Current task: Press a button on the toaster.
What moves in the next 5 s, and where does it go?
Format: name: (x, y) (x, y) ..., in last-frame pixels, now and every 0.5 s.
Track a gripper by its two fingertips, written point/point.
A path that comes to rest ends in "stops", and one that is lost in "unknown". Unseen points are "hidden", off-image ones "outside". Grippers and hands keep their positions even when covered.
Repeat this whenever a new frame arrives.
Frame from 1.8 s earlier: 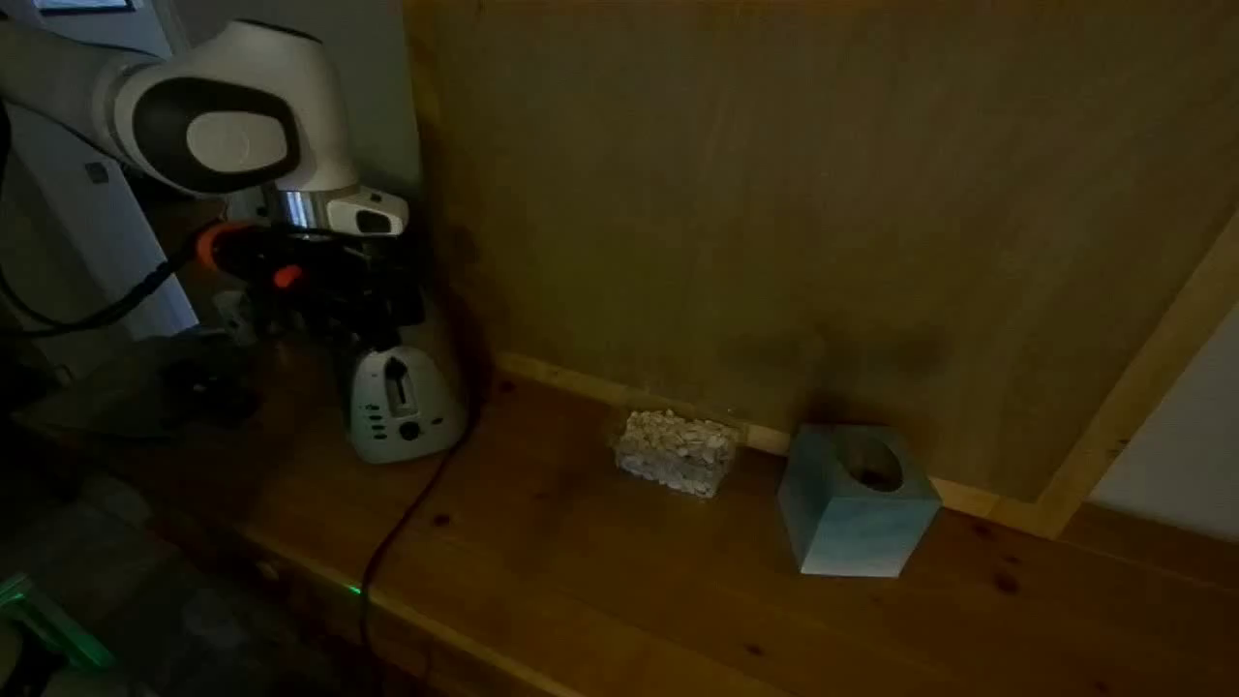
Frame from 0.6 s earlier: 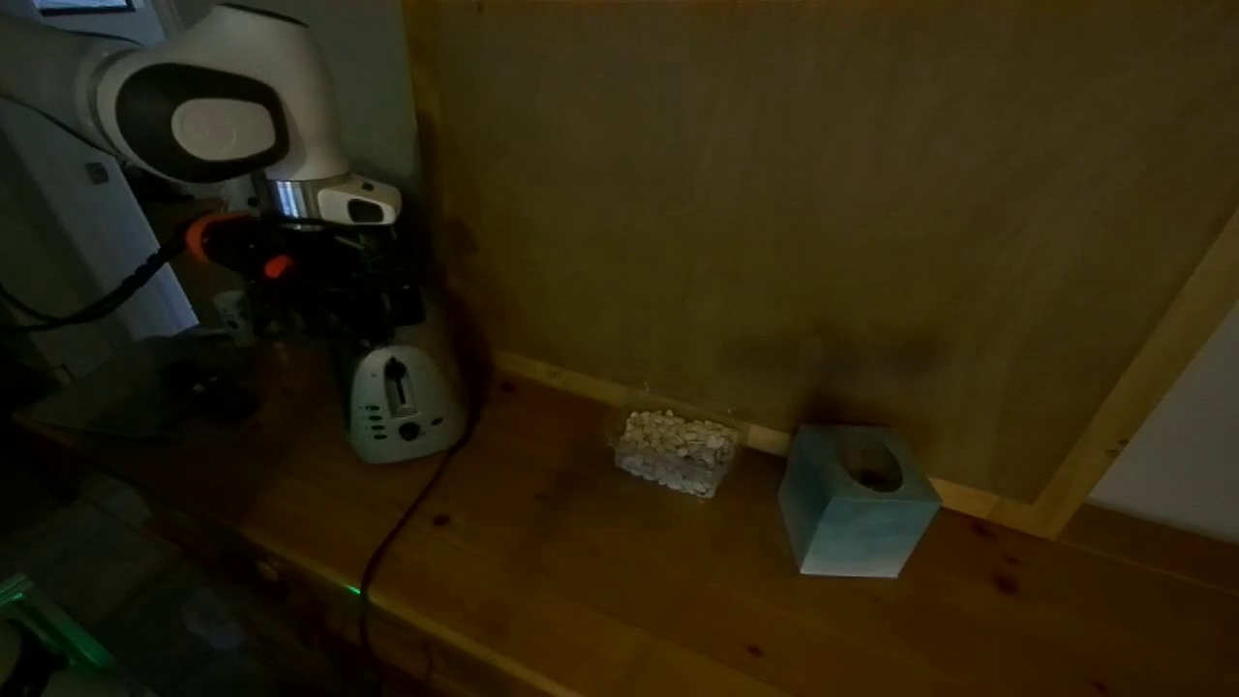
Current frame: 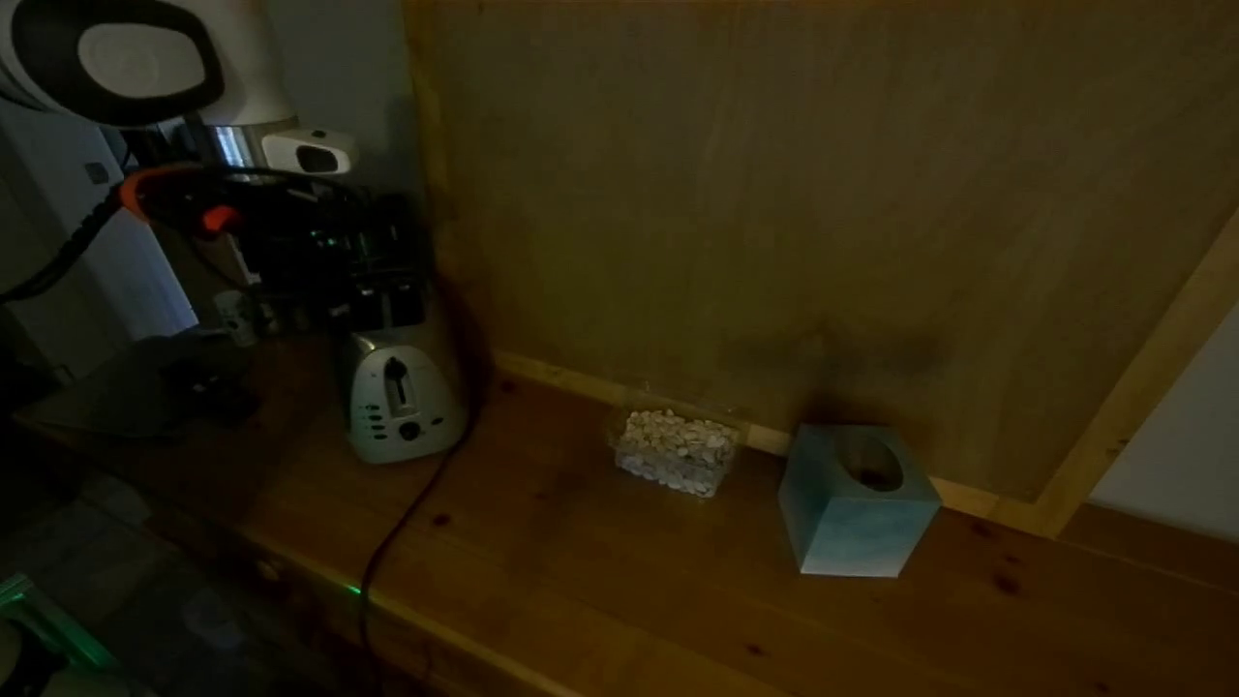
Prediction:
gripper: (339, 328)/(292, 308) (309, 323)/(271, 296) (302, 342)/(276, 298) (301, 344)/(277, 296) (292, 357)/(284, 292) (327, 393)/(327, 325) (327, 416)/(327, 380) (333, 421)/(333, 420) (343, 412)/(343, 412) (335, 429)/(335, 428) (323, 427)/(323, 427)

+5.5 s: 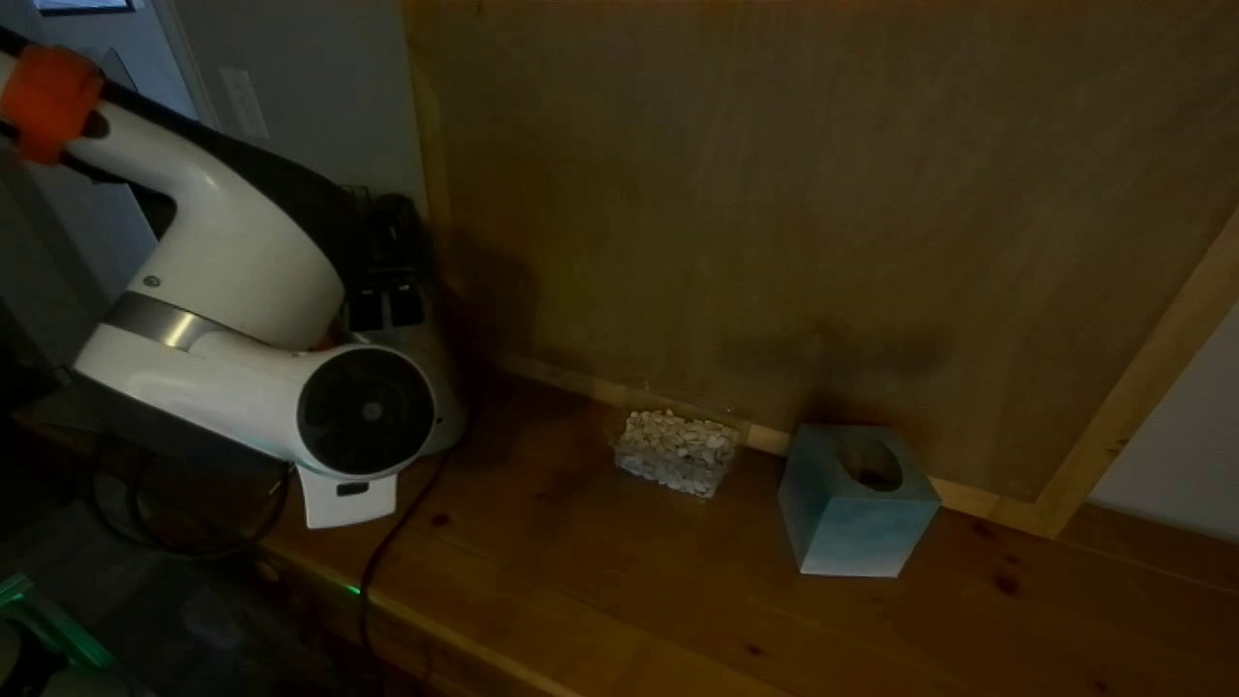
gripper: (331, 419)/(331, 419) (331, 419)/(331, 419) (331, 419)/(331, 419) (331, 419)/(331, 419) (331, 419)/(331, 419) (331, 419)/(331, 419) (331, 419)/(331, 419) (325, 419)/(325, 418) (335, 415)/(336, 414) (355, 412)/(355, 412) (361, 414)/(362, 414)

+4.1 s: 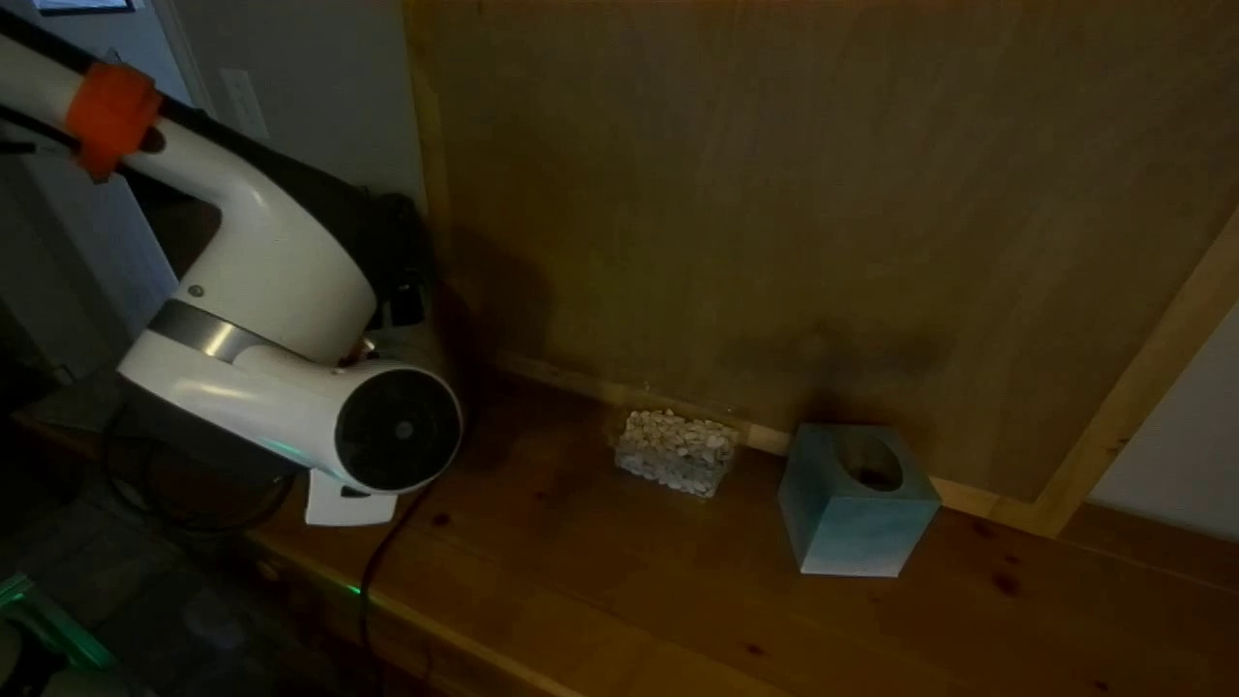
gripper: (339, 413)/(340, 413) (356, 413)/(357, 413) (362, 415)/(362, 414) stops

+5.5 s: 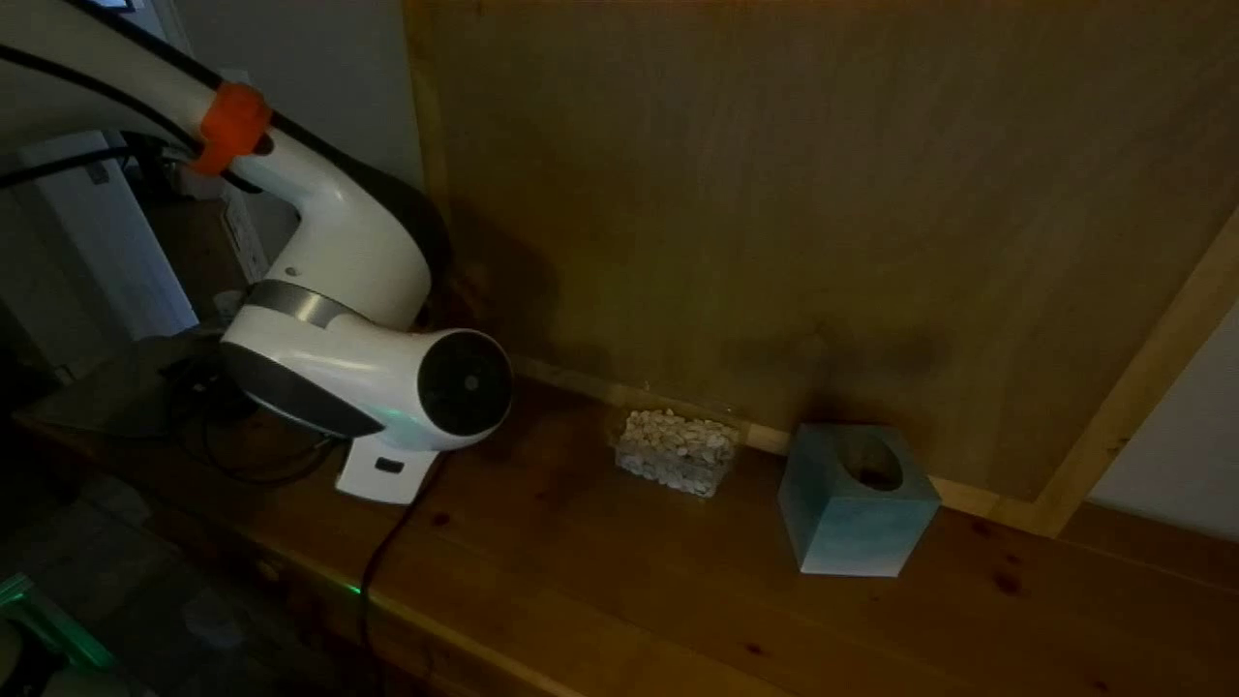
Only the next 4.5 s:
gripper: (366, 419)/(366, 419) (365, 419)/(366, 418) (366, 418)/(366, 418) (366, 417)/(366, 417) (366, 416)/(366, 416) (368, 416)/(369, 416) (391, 401)/(393, 400) (395, 413)/(428, 386) (359, 389)/(408, 335) (351, 353)/(387, 304)

